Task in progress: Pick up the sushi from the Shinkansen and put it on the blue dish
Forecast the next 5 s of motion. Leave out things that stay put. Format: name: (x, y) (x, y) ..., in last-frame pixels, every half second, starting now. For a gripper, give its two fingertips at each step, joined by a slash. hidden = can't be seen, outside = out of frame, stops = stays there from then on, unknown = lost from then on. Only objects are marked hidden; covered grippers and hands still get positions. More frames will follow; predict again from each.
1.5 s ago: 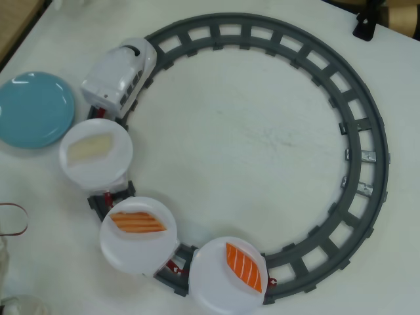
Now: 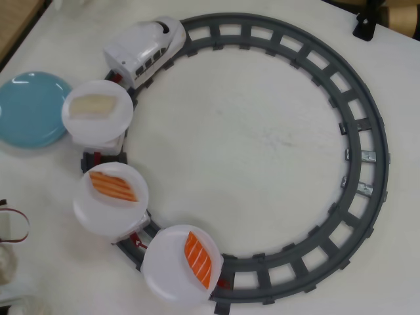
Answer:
orange salmon sushi with white stripes: (198, 260) (184, 254) (171, 247) (159, 239) (148, 229) (136, 220) (128, 208) (120, 196) (114, 183) (110, 175) hidden
orange ridged sushi: (113, 186) (108, 173) (104, 161) (104, 148) (105, 135) (106, 121) (105, 109) (105, 96) (110, 85) (116, 73) (123, 62)
cream-colored sushi: (93, 106) (97, 93) (102, 80) (109, 69) (116, 58) (124, 47) (133, 38) (143, 29) (154, 21) (165, 15) (178, 10)
white toy Shinkansen locomotive: (144, 52) (155, 44) (166, 38) (177, 33) (189, 28) (201, 23) (213, 21) (226, 20) (239, 19) (251, 20) (263, 23)
white train car with round plate: (98, 116) (101, 104) (106, 93) (112, 82) (120, 72) (127, 61) (136, 53) (145, 44) (155, 36) (167, 30) (178, 24)
white train car with round plate: (112, 201) (105, 188) (101, 175) (99, 162) (98, 149) (97, 136) (98, 123) (99, 110) (103, 98) (109, 87) (117, 76)
white train car with round plate: (182, 264) (168, 257) (155, 249) (144, 239) (133, 229) (123, 219) (116, 206) (109, 194) (103, 180) (99, 167) (97, 154)
white robot gripper: outside outside (34, 112)/(30, 140) (49, 114)/(42, 141) (74, 118)/(63, 142) (98, 121)/(84, 143) (80, 159)/(87, 178) (70, 189)/(95, 206) (88, 181)/(120, 195) (94, 163)/(125, 177) (93, 153)/(120, 164)

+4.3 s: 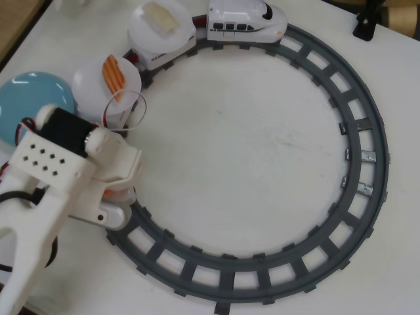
orange salmon sushi with white stripes: (110, 175) hidden hidden (101, 135) (81, 114) (34, 91) (4, 91) (10, 103) (24, 110) stops
orange ridged sushi: (114, 77) (119, 66) (127, 57) (135, 48) (142, 41) (152, 34) (163, 26) (174, 20) (185, 15) (197, 11) (208, 8)
cream-colored sushi: (161, 17) (172, 11) (186, 8) (199, 4) (211, 2) (224, 1) (237, 1) (250, 2) (263, 4) (275, 6) (287, 9)
white toy Shinkansen locomotive: (246, 20) (258, 22) (270, 25) (280, 27) (289, 30) (300, 35) (310, 41) (320, 47) (330, 54) (338, 63) (346, 72)
white train car with round plate: (162, 32) (173, 26) (185, 22) (196, 17) (206, 15) (219, 13) (232, 13) (244, 13) (257, 14) (269, 17) (280, 20)
white train car with round plate: (106, 91) (114, 81) (122, 70) (130, 60) (136, 53) (146, 44) (156, 37) (167, 30) (178, 23) (190, 19) (201, 16)
white train car with round plate: (100, 172) (98, 159) (97, 146) (96, 134) (97, 124) (99, 110) (104, 98) (109, 86) (116, 76) (124, 66) (132, 57)
white robot gripper: (95, 167)/(127, 180) (93, 157)/(123, 171) (93, 145)/(116, 155) (91, 133)/(109, 140) (71, 113)/(89, 119) (46, 93)/(65, 99) outside (2, 104)/(19, 110) (15, 108)/(33, 114) (4, 103)/(25, 108) (7, 94)/(33, 96)

